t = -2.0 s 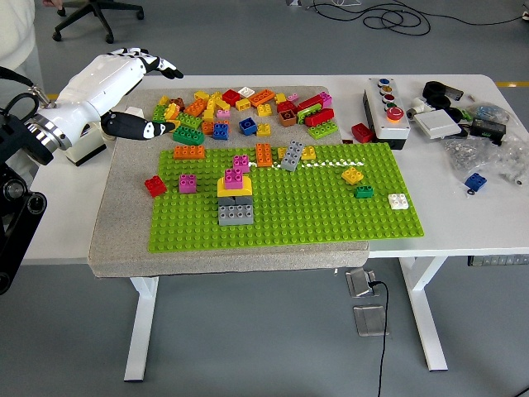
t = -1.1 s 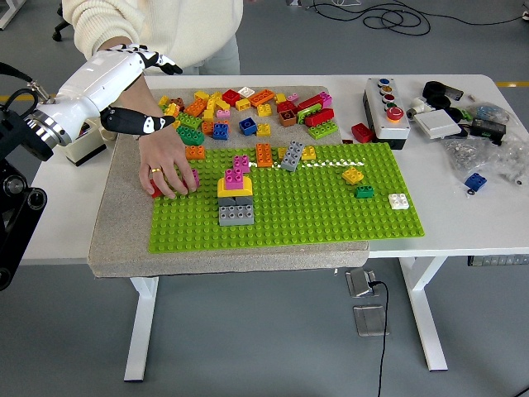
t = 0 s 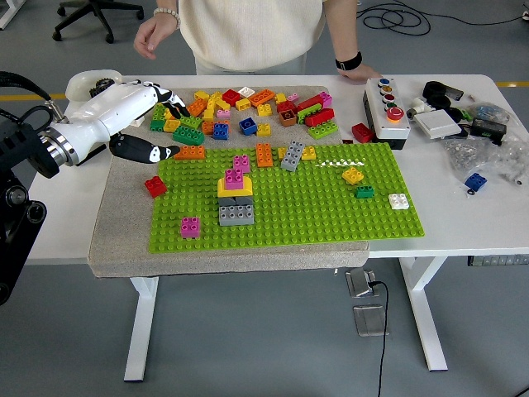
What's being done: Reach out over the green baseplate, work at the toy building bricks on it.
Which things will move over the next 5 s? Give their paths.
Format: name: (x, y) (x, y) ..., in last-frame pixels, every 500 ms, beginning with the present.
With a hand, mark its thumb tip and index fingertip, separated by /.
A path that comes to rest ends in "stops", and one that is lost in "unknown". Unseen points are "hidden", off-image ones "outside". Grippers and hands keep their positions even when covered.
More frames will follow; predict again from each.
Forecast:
white and black robot hand: (179, 150)/(188, 115) (188, 181)/(199, 156) (191, 210)/(203, 184) (196, 223)/(213, 182) (196, 230)/(214, 191) (199, 239)/(216, 199) (196, 241)/(216, 201) (194, 240)/(212, 200) (191, 241)/(206, 204) (186, 240)/(199, 208) (189, 237)/(198, 214)
human hand on the left: (154, 50)/(154, 58) (178, 79)/(164, 80) stops
human hand on the right: (341, 74)/(372, 82) (364, 80)/(379, 77) stops

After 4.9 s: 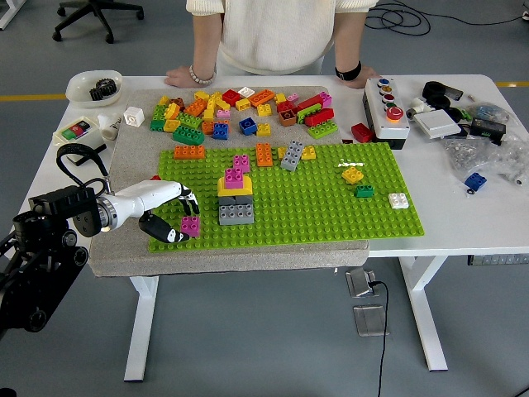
pink square brick: (190, 227) (190, 227) (190, 224) (188, 219) (187, 206) (192, 209) (199, 214) (205, 215) (209, 217) (213, 217) (213, 215)
white and black robot hand: (188, 237)/(198, 213) (190, 237)/(199, 216) (188, 234)/(198, 214) (187, 228)/(197, 209) (185, 216)/(194, 196) (190, 219)/(200, 199) (197, 224)/(206, 204) (204, 225)/(212, 204) (208, 226)/(215, 205) (212, 226)/(219, 206) (213, 225)/(219, 205)
human hand on the right: (364, 80)/(379, 77) (364, 80)/(379, 77) (364, 80)/(379, 77) (364, 80)/(379, 77) (364, 80)/(379, 77) (364, 80)/(379, 77) (359, 74)/(380, 72) (348, 107)/(362, 112) (345, 137)/(359, 144) stops

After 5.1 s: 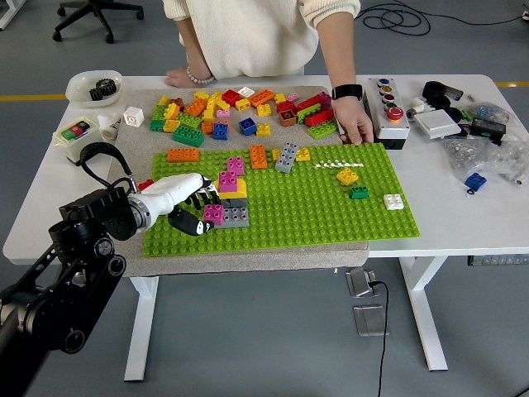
pink square brick: (213, 215) (210, 214) (211, 215) (207, 207) (207, 204) (209, 200) (209, 198) (208, 196) stops
pink, yellow and grey brick stack: (229, 189) (229, 189) (229, 189) (229, 189) (229, 189) (229, 189) (229, 189) (239, 178) (258, 186) (232, 180) (230, 186)
dark green rectangular brick: hidden hidden hidden hidden hidden hidden hidden (238, 194) (243, 200) (233, 199) (231, 203)
white and black robot hand: (213, 225)/(219, 204) (211, 224)/(216, 203) (212, 225)/(216, 204) (207, 217)/(212, 195) (207, 215)/(213, 194) (209, 210)/(215, 189) (209, 208)/(215, 186) (208, 207)/(214, 185) stops
human hand on the left: (177, 80)/(164, 81) (177, 80)/(164, 81) (177, 80)/(164, 81) (177, 80)/(164, 81) (177, 80)/(164, 81) (187, 74)/(168, 76) (217, 179)/(206, 210) (222, 195)/(217, 223) (225, 197)/(220, 223) (220, 185)/(221, 211) (218, 186)/(214, 212)
human hand on the right: (343, 139)/(357, 144) (352, 112)/(369, 118) (350, 69)/(365, 69) (349, 81)/(364, 82) (274, 112)/(290, 131) (239, 177)/(227, 204) (239, 176)/(225, 204) (245, 161)/(239, 194) (243, 184)/(261, 197) (239, 164)/(227, 195) (237, 171)/(226, 203)

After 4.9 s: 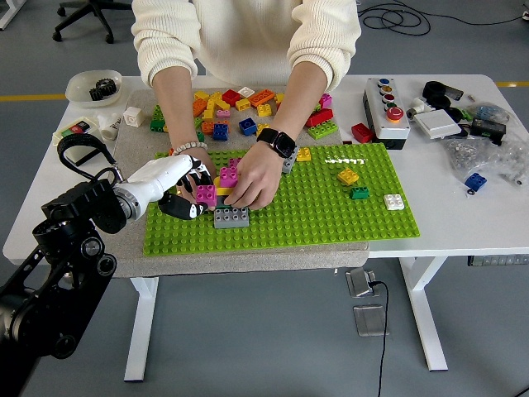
pink, yellow and grey brick stack: (230, 185) (229, 189) (228, 189) (247, 187) (248, 193) (240, 198) (248, 174) (242, 144) (225, 140) (187, 157) (190, 163)
human hand on the left: (218, 184)/(213, 209) (219, 191)/(216, 222) (220, 194)/(218, 227) (220, 195)/(218, 227) (220, 195)/(218, 227) (220, 195)/(218, 227) (221, 194)/(215, 227) (223, 148)/(224, 170) (212, 135)/(212, 153) (177, 139)/(168, 153) (182, 114)/(171, 125)
human hand on the right: (237, 170)/(226, 203) (238, 175)/(226, 205) (238, 176)/(225, 204) (242, 183)/(249, 201) (233, 200)/(256, 202) (226, 203)/(251, 203) (246, 162)/(251, 188) (250, 129)/(240, 161) (243, 128)/(229, 157) (244, 135)/(243, 161) (339, 72)/(344, 79)

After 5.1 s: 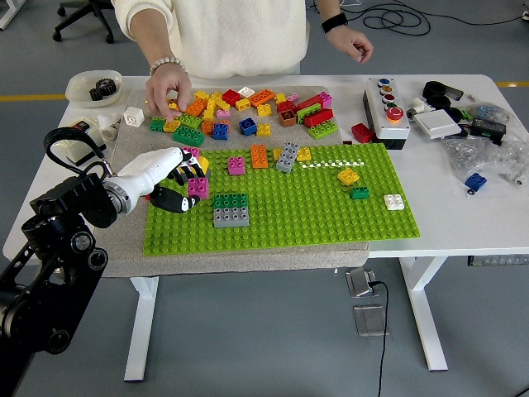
pink square brick: (198, 189) (208, 194) (216, 195) (221, 198) (222, 198) (224, 198) stops
white and black robot hand: (199, 198)/(204, 177) (208, 203)/(214, 183) (217, 206)/(222, 184) (223, 208)/(226, 188) (224, 208)/(228, 187) (225, 208)/(229, 188) (226, 209)/(230, 189) (226, 208)/(230, 188) stops
human hand on the left: (183, 109)/(172, 119) outside outside outside (190, 78)/(174, 80) stops
human hand on the right: (358, 60)/(364, 62) (328, 47)/(332, 51) (368, 68)/(379, 73) (360, 74)/(395, 74) (360, 79)/(395, 75) stops

